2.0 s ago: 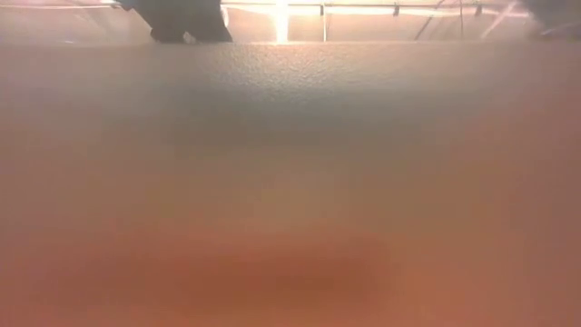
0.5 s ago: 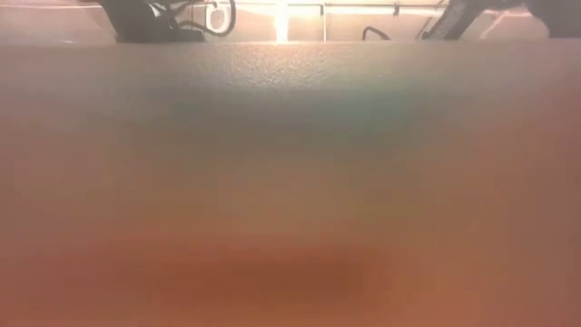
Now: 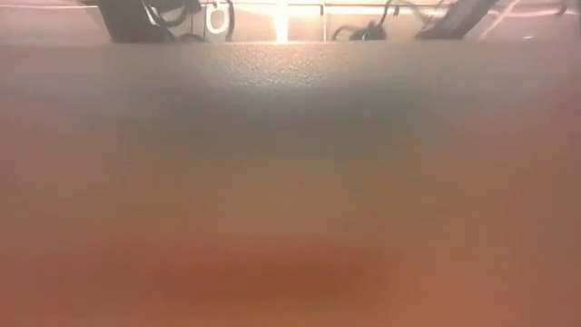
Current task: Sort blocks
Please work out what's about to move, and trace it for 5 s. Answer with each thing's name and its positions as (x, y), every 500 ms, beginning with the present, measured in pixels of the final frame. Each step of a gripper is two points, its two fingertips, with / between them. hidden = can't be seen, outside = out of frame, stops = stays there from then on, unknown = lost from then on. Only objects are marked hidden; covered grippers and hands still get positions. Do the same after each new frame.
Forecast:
right gripper: outside (320, 32)/(331, 53) (289, 34)/(302, 55) (258, 37)/(272, 57) (238, 39)/(253, 59) (236, 39)/(251, 59) (237, 39)/(251, 59) (251, 11)/(297, 43) outside outside (248, 5)/(256, 29)

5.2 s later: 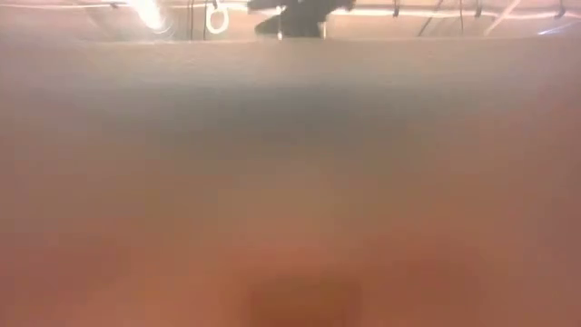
right gripper: (248, 5)/(256, 29) (220, 31)/(233, 49) (229, 20)/(235, 39) outside outside outside outside outside outside outside outside

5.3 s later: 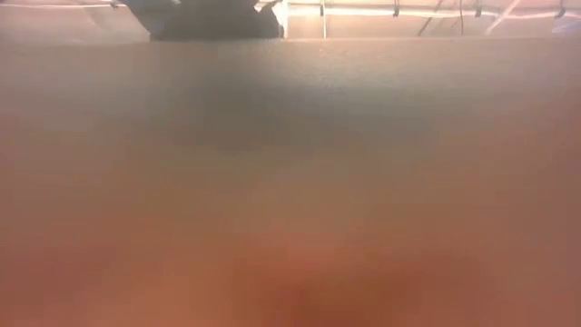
left gripper: (281, 32)/(276, 4) (266, 31)/(264, 9) outside outside outside outside outside outside outside outside outside

